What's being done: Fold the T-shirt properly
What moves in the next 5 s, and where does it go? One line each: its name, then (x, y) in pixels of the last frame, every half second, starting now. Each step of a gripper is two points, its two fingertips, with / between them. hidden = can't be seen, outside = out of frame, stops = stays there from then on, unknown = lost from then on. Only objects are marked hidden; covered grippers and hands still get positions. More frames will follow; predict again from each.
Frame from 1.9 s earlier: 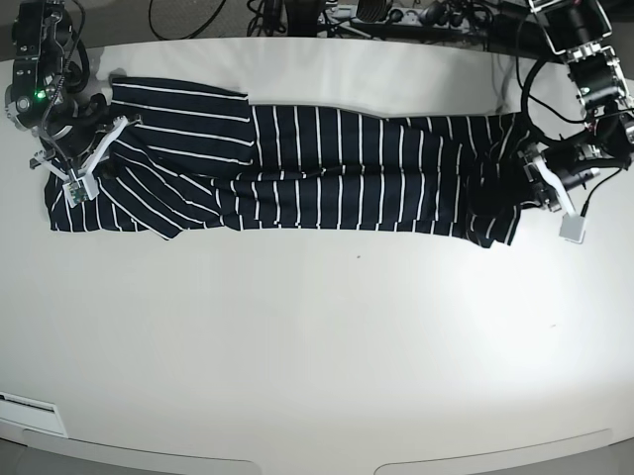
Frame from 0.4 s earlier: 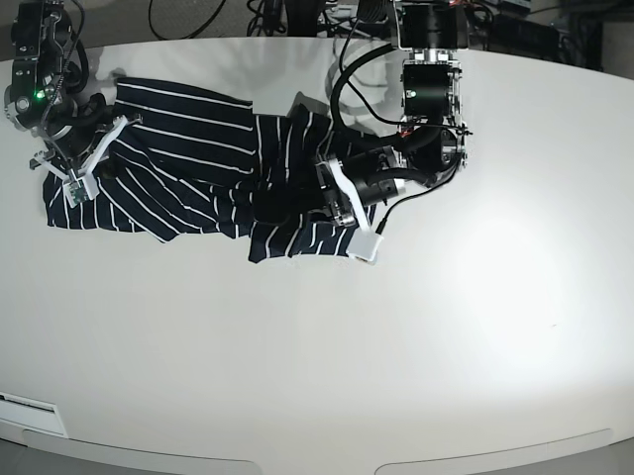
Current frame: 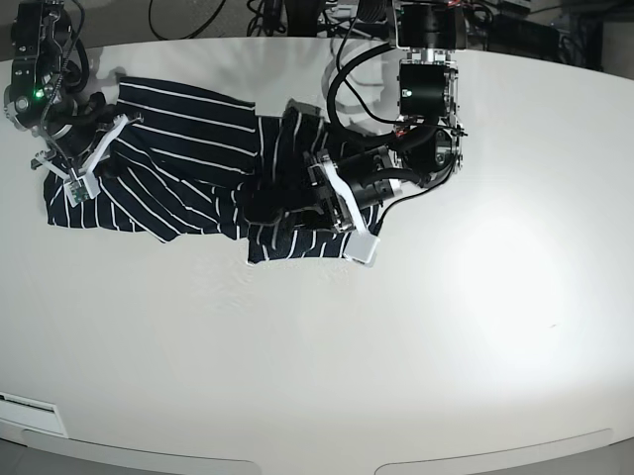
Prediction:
navy striped T-shirt: (211, 176) (210, 173) (210, 173) (235, 182) (248, 186) (248, 185) (238, 181) (152, 193) (165, 221) (205, 212) (227, 205)
robot's left gripper: (257, 230)/(245, 218) (255, 238)/(244, 223) (272, 216)/(272, 216) (317, 222)/(317, 222) (337, 223)/(336, 223) (335, 222)/(335, 222) (313, 236)/(313, 236) (313, 252)/(313, 252) (309, 200)/(309, 200) stops
robot's right gripper: (128, 172)/(127, 172) (128, 172)/(127, 172) (128, 172)/(127, 172) (116, 225)/(81, 235) (91, 204)/(67, 198) (132, 186)/(115, 185) (130, 189)/(127, 189) (40, 228)/(35, 229) (87, 271)/(82, 274) (195, 220)/(192, 225) (259, 187)/(256, 192)

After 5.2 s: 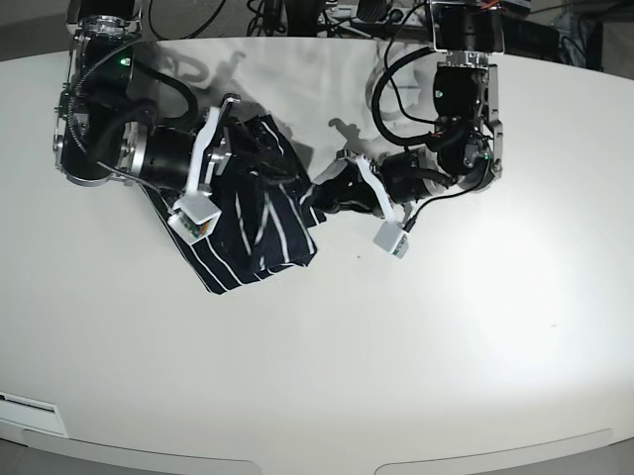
navy striped T-shirt: (234, 203) (238, 195) (241, 186) (241, 180) (249, 190) (268, 198) (278, 187) stops
robot's left gripper: (311, 207)/(311, 206) (442, 290)/(441, 290) (279, 169)/(279, 168) (251, 144)/(250, 143) (296, 214)/(296, 213) (298, 266)/(298, 265) (266, 283)/(266, 283) (299, 309)/(299, 309) (386, 238)/(386, 238) (395, 80)/(395, 79) outside
robot's right gripper: (289, 179)/(282, 191) (329, 205)/(322, 224) (269, 308)/(268, 309) (240, 272)/(239, 273) (194, 250)/(193, 251) (215, 184)/(214, 185) (248, 157)/(247, 158) (175, 222)/(174, 224) (173, 163)/(172, 164) (148, 70)/(147, 71) outside

